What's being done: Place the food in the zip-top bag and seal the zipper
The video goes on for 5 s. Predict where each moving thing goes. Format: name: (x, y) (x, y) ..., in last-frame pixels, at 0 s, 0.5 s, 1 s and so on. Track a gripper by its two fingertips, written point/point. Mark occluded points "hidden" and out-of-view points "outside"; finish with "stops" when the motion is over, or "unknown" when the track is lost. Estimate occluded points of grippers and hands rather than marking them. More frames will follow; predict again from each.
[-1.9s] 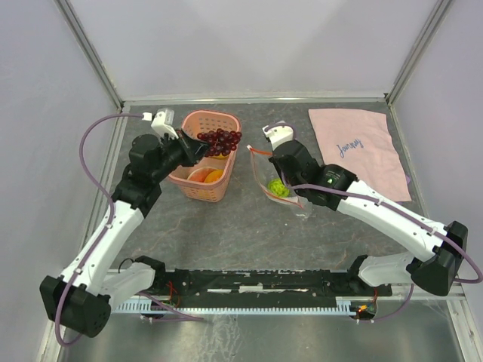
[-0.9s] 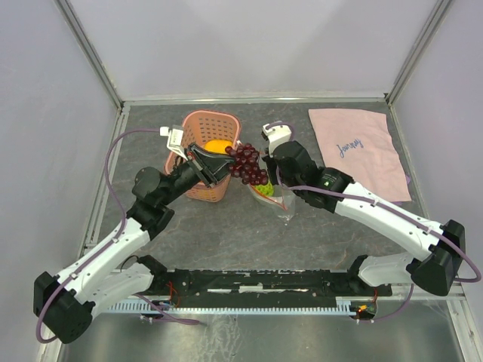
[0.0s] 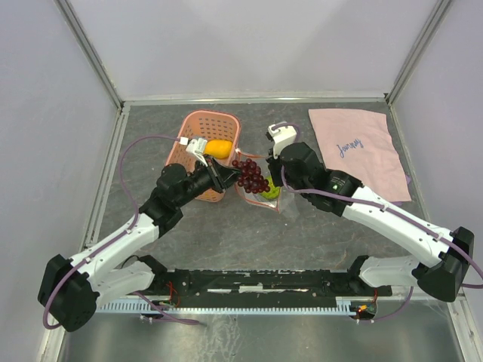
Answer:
bunch of dark red grapes: (251, 176) (261, 179) (269, 202) (274, 199) (288, 195) (287, 200) stops
clear zip-top bag with orange zipper: (266, 184) (269, 186) (272, 194) (275, 192) (287, 189) stops
bumpy green fruit: (270, 189) (270, 194) (276, 189) (281, 186) hidden (295, 187) (294, 187) (293, 187) (293, 187) hidden hidden
robot's left gripper: (244, 170)/(244, 170) (253, 173)/(254, 173) (245, 171)/(257, 175) (225, 161)/(246, 165) (195, 154)/(216, 153) (189, 162)/(209, 163) (200, 175)/(217, 177) (203, 176)/(220, 178) (206, 180)/(221, 181) (205, 188)/(221, 189) (207, 187)/(222, 188)
robot's right gripper: (270, 165)/(270, 165) (269, 170)/(269, 170) (273, 170)/(273, 170) (283, 167)/(283, 167) (296, 161)/(296, 161) (297, 165)/(297, 165) (295, 166)/(295, 166) (295, 167)/(295, 167) (294, 167)/(294, 167) stops

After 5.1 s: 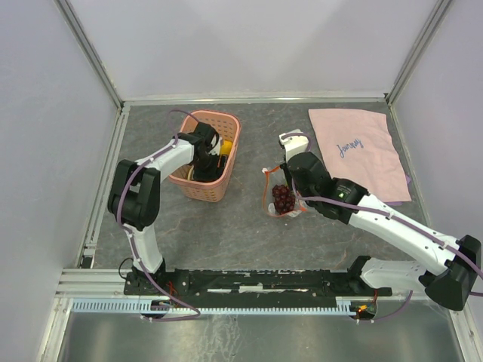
bunch of dark red grapes: (284, 199) (283, 199) (282, 198) (277, 198) (273, 199) (271, 201) (268, 202) hidden hidden hidden hidden
clear zip-top bag with orange zipper: (285, 192) (284, 192) (283, 192) (277, 191) stops
orange mango: hidden hidden (206, 160) (216, 154) (232, 160) (245, 169) (257, 177) (262, 182) (266, 187) (269, 193) (269, 199)
robot's left gripper: (207, 186)/(222, 187) (202, 176)/(218, 177) (197, 168)/(213, 166) (207, 161)/(222, 160) (234, 177)/(247, 179) (247, 177)/(258, 177) (256, 187)/(269, 186) (258, 195)/(273, 197) (263, 197)/(278, 201) (259, 199)/(278, 203) (245, 195)/(265, 200)
robot's right gripper: (290, 168)/(290, 168) (290, 168)/(290, 168) (288, 168)/(288, 168) (281, 168)/(281, 168) (276, 166)/(276, 166) (272, 166)/(272, 166) (271, 165)/(271, 165) (270, 166)/(270, 166) (270, 169)/(270, 169) stops

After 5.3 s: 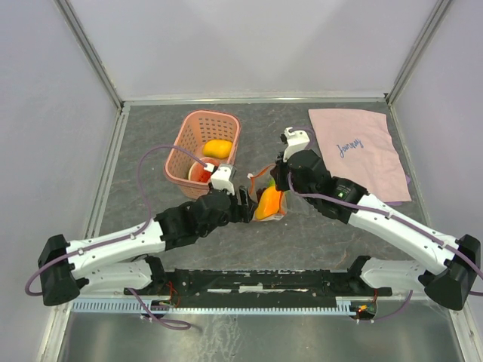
bunch of dark red grapes: (266, 199) (267, 197) (269, 195) (271, 193) (269, 199) (274, 198) (282, 194) (287, 196) stops
clear zip-top bag with orange zipper: (274, 194) (273, 194) (276, 190) (279, 187) (277, 192) (281, 192) (286, 190) (291, 190) stops
bumpy green fruit: (275, 186) (277, 185) (277, 184) (276, 183) (270, 188) (278, 187) (292, 183) stops
orange mango: (269, 203) (272, 203) (282, 201) (290, 199) (285, 204) (291, 204) (303, 201) (308, 197) stops
robot's left gripper: (238, 200)/(256, 203) (254, 199)/(254, 199) (261, 184)/(261, 184) (256, 182)/(256, 182) (262, 184)/(262, 184) (252, 177)/(252, 177) (257, 177)/(257, 177) (232, 162)/(251, 164) (197, 152)/(219, 152) (189, 151)/(209, 154) (190, 163)/(209, 167)
robot's right gripper: (272, 171)/(272, 171) (279, 172)/(279, 172) (296, 169)/(296, 169) (300, 162)/(300, 162) (292, 174)/(297, 171) (298, 166)/(298, 166) (304, 162)/(304, 162) (300, 162)/(300, 162) (298, 162)/(298, 162) (297, 163)/(297, 163) (294, 165)/(294, 165)

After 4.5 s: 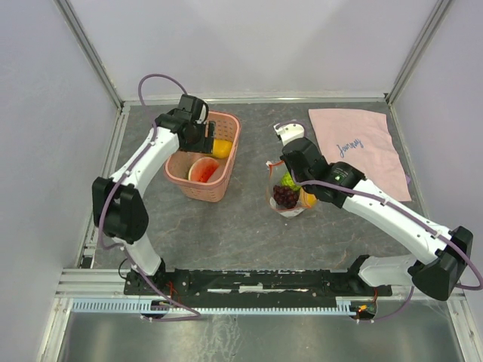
bunch of dark red grapes: (286, 197) (285, 197) (285, 197) (285, 197) (285, 197) (285, 197) (285, 197) (285, 197) (282, 197) (279, 198) (276, 198)
bumpy green fruit: (291, 182) (290, 182) (290, 183) (289, 183) (289, 183) (289, 183) (289, 183) (289, 183) (287, 182) (283, 181) (280, 181)
watermelon slice: (204, 170) (203, 171) (203, 171) (205, 171) (206, 170) (205, 170) (204, 170) (202, 170) (201, 164) (200, 153) (213, 155)
robot's left gripper: (189, 151)/(209, 153) (190, 163)/(209, 166) (193, 169)/(211, 173) (196, 169)/(212, 172) (201, 161)/(205, 162) (192, 168)/(209, 168) (194, 177)/(214, 177) (194, 178)/(214, 176) (190, 173)/(210, 170) (186, 158)/(206, 152) (195, 148)/(214, 145)
robot's right gripper: (298, 163)/(298, 163) (294, 165)/(294, 165) (291, 166)/(291, 166) (290, 166)/(290, 166) (291, 165)/(291, 165) (290, 166)/(290, 166) (289, 167)/(289, 167) (289, 166)/(289, 166) (288, 166)/(288, 166) (284, 166)/(284, 166) (281, 165)/(281, 165)

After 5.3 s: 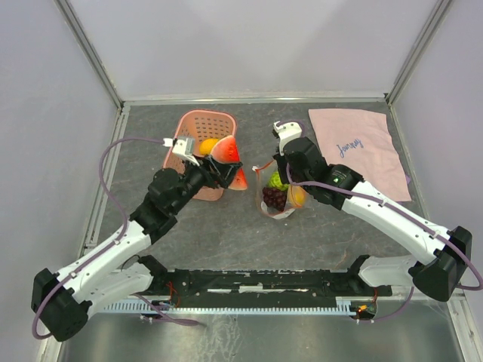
orange mango: (297, 196) (294, 196) (288, 198) (288, 199) (288, 199) (287, 199) (287, 199) (288, 199) (289, 199) (290, 200) (286, 199)
watermelon slice: (229, 162) (253, 180) (262, 187) (263, 188) (263, 189) (264, 190) (265, 191) (266, 192) (266, 193) (266, 192) (267, 189)
robot's left gripper: (223, 158)/(239, 161) (251, 168)/(267, 182) (259, 174)/(275, 189) (252, 180)/(270, 190) (254, 185)/(274, 187) (252, 190)/(273, 190) (250, 190)/(274, 191) (242, 188)/(266, 189) (233, 189)/(247, 189) (241, 195)/(248, 195) (256, 192)/(256, 192)

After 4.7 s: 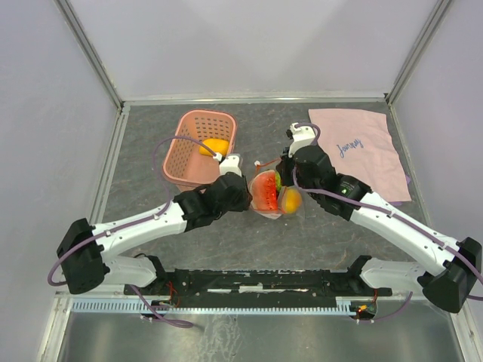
clear zip-top bag with orange zipper: (275, 190) (274, 183) (274, 184) (274, 186) (272, 186) (275, 186) (282, 186) (286, 186) stops
bumpy green fruit: (277, 181) (267, 178) (268, 184) (269, 189) (267, 186) (271, 182) (280, 178) stops
orange mango: (291, 201) (283, 198) (283, 205) (284, 210) (283, 209) (287, 204) (297, 198) stops
watermelon slice: (265, 192) (268, 188) (273, 189) (276, 191) (276, 191) (277, 191) (282, 191) stops
robot's left gripper: (246, 197)/(251, 197) (259, 186)/(259, 186) (263, 187)/(263, 187) (260, 186)/(260, 186) (259, 186)/(259, 186) (252, 184)/(252, 184) (246, 178)/(260, 181) (207, 152)/(228, 150) (202, 151)/(222, 145) (203, 145)/(224, 142) (207, 146)/(226, 149)
robot's right gripper: (278, 166)/(278, 166) (294, 160)/(294, 160) (292, 164)/(292, 164) (290, 165)/(292, 164) (281, 160)/(281, 160) (293, 154)/(293, 154) (289, 158)/(289, 158) (287, 156)/(287, 156) (283, 157)/(283, 157) stops

